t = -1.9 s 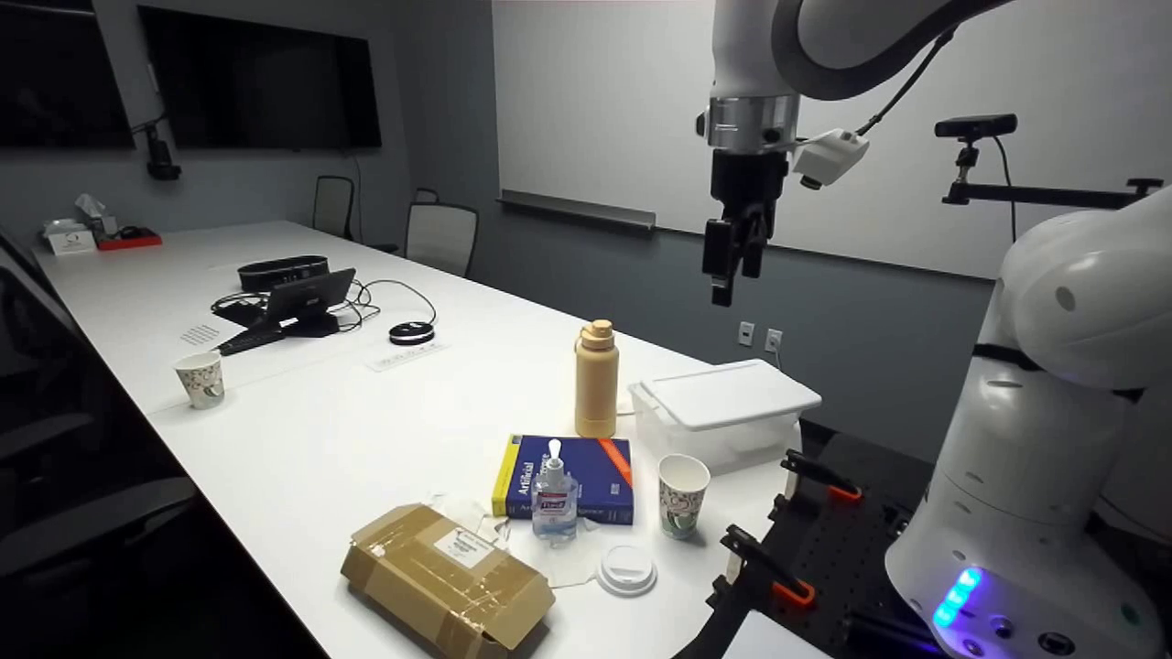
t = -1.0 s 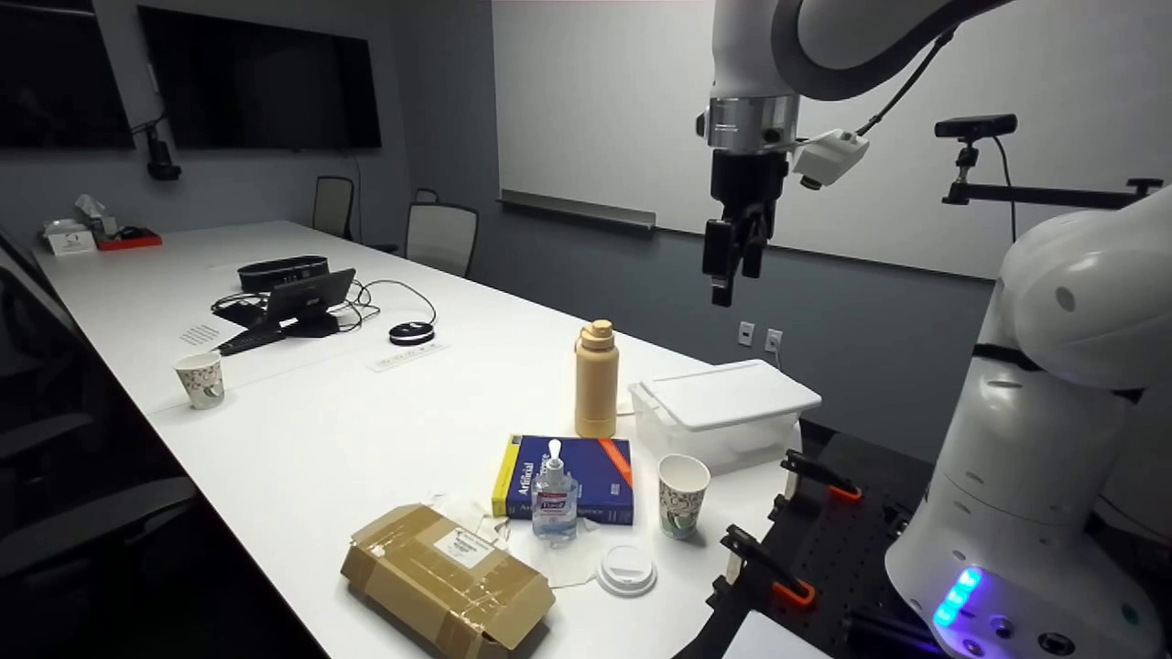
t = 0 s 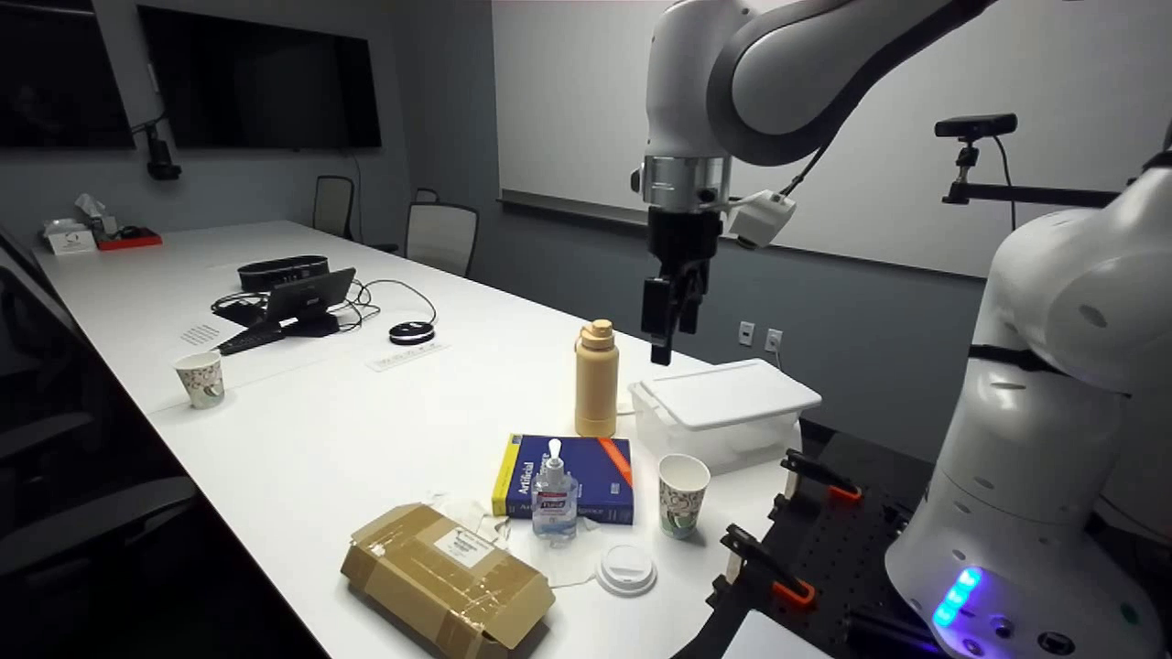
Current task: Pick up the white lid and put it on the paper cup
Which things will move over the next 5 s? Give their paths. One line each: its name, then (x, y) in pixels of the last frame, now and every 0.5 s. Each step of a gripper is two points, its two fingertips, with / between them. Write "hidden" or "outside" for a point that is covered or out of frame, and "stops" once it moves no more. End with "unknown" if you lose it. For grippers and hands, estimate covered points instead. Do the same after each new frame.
white plastic cup lid: (626, 569) (626, 569) (626, 569) (626, 569) (626, 569) (624, 575) (621, 584) (621, 582) (612, 562) (617, 517) (636, 488)
gripper: (685, 331)/(661, 360) (644, 405)/(621, 441) (637, 476)/(617, 517) (646, 527)/(627, 570) (627, 560)/(608, 605) (622, 572)/(605, 611) (619, 587)/(613, 601) (617, 591)/(616, 595) (608, 573)/(606, 577) (608, 523)/(606, 526) (636, 462)/(633, 465)

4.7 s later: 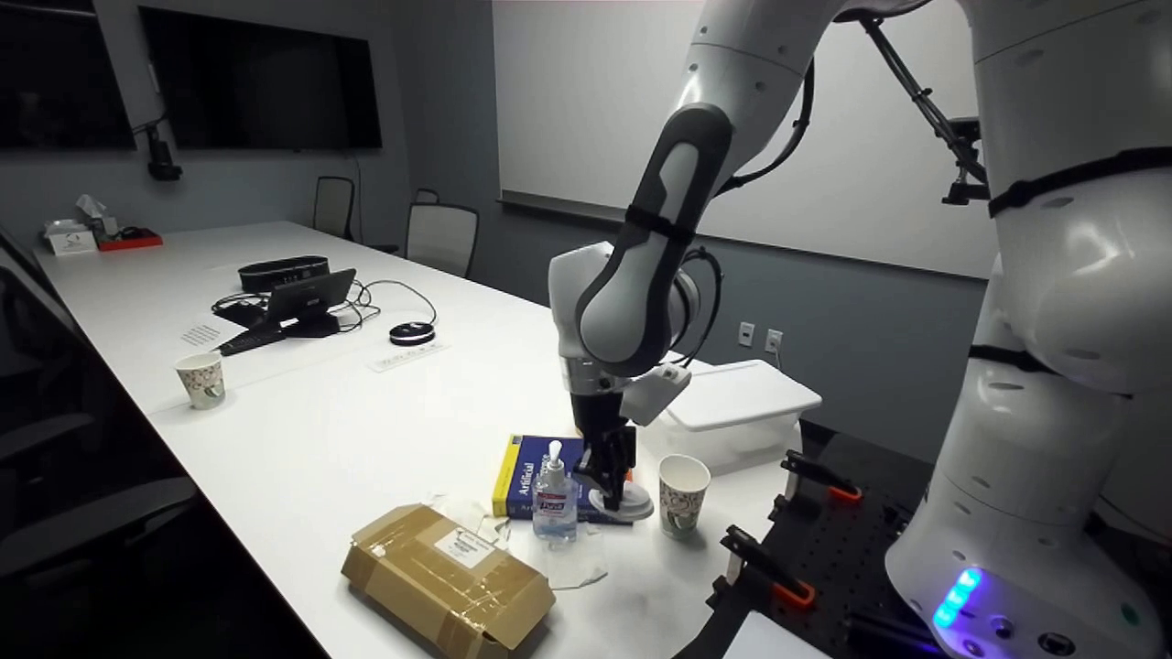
white plastic cup lid: (621, 500) (643, 482) (666, 465) (687, 449) (688, 460) stops
gripper: (614, 503)/(612, 506) (650, 449)/(647, 452) (678, 439)/(675, 442) (678, 452)/(675, 455) (683, 463)/(680, 465) stops

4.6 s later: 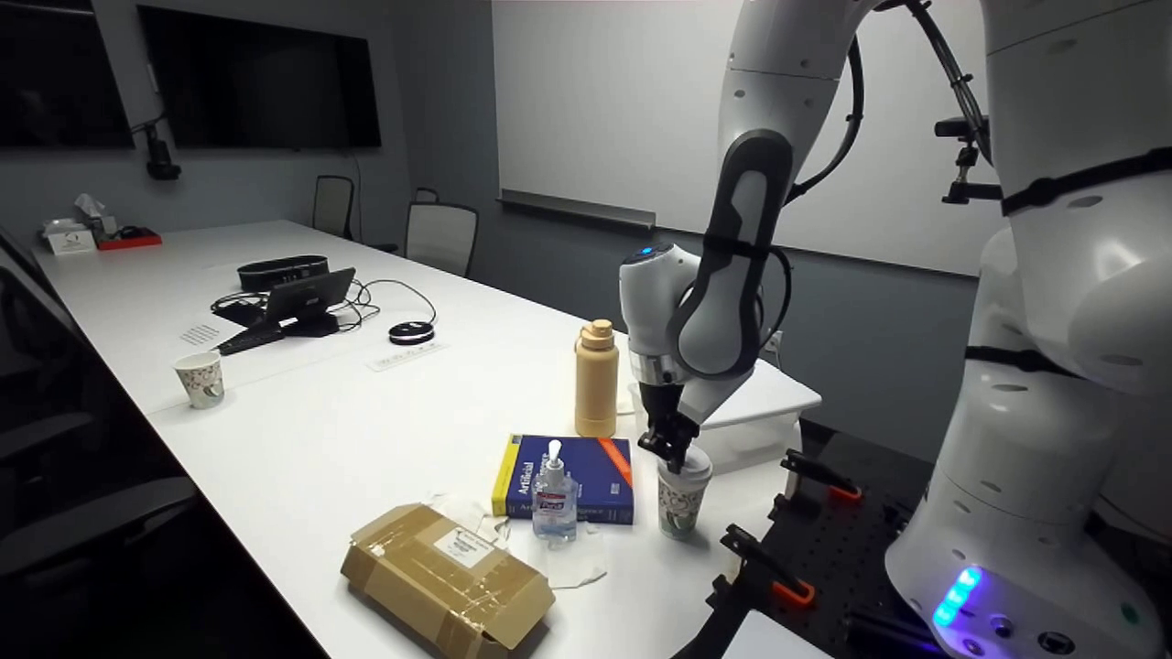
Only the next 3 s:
gripper: (677, 466)/(674, 469) (675, 468)/(672, 471) (674, 469)/(671, 472) (684, 462)/(667, 479) (689, 448)/(656, 481) (681, 423)/(647, 455) (681, 392)/(645, 422)

